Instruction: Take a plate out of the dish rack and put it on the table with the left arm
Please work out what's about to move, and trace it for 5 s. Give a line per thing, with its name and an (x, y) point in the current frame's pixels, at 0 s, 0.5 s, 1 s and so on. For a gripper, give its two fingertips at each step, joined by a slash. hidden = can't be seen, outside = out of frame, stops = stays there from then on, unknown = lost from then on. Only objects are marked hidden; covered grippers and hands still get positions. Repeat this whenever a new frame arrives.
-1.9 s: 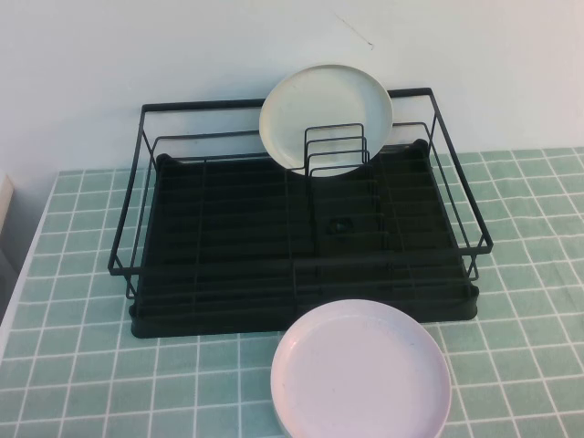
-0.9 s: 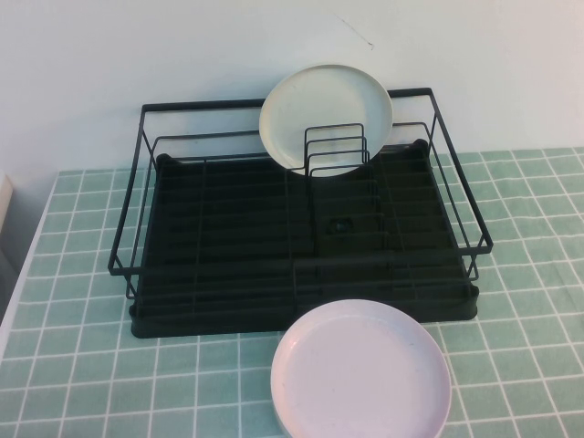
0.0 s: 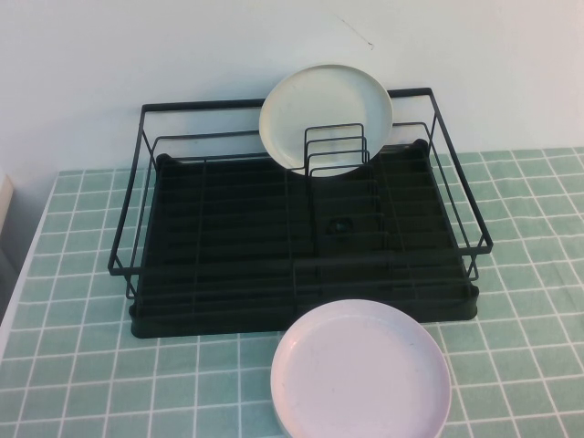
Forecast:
white plate: (326, 120) (326, 120) (326, 120) (326, 120) (326, 120) (326, 120) (326, 120) (326, 120) (326, 120) (333, 118) (336, 102)
robot's left gripper: outside outside outside outside (177, 3)/(177, 3) (219, 22)/(227, 23) (250, 22)/(291, 46) (262, 31)/(300, 57) (267, 32)/(305, 53) (291, 52)/(297, 55) (290, 42)/(296, 45)

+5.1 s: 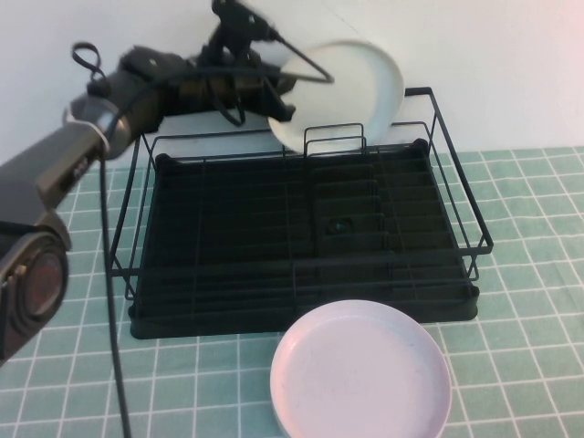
white plate: (336, 98) (349, 4) (341, 0) (348, 233) (328, 335) (336, 352) (356, 361) (366, 365) (365, 369) (364, 373) (364, 374)
robot's left gripper: (288, 26)/(294, 29) outside outside (257, 192)/(263, 191) (251, 309)/(256, 307) (262, 334)/(266, 331) (294, 333)/(299, 330) (283, 344)/(316, 320) (293, 336)/(327, 301) (258, 309)/(276, 298) (216, 242)/(217, 242)

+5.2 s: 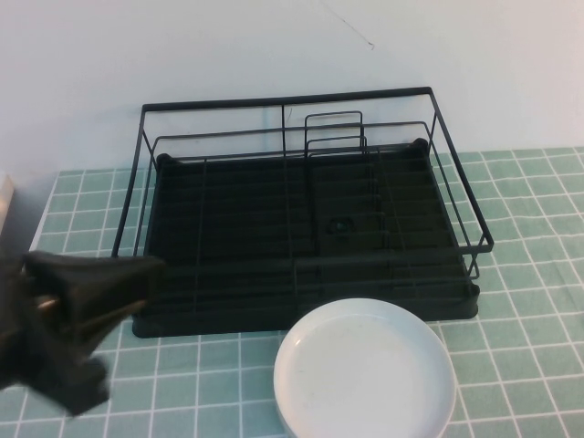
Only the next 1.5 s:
robot's left gripper: (158, 225)/(158, 226) (79, 328)/(79, 328) (101, 373)/(101, 373) outside

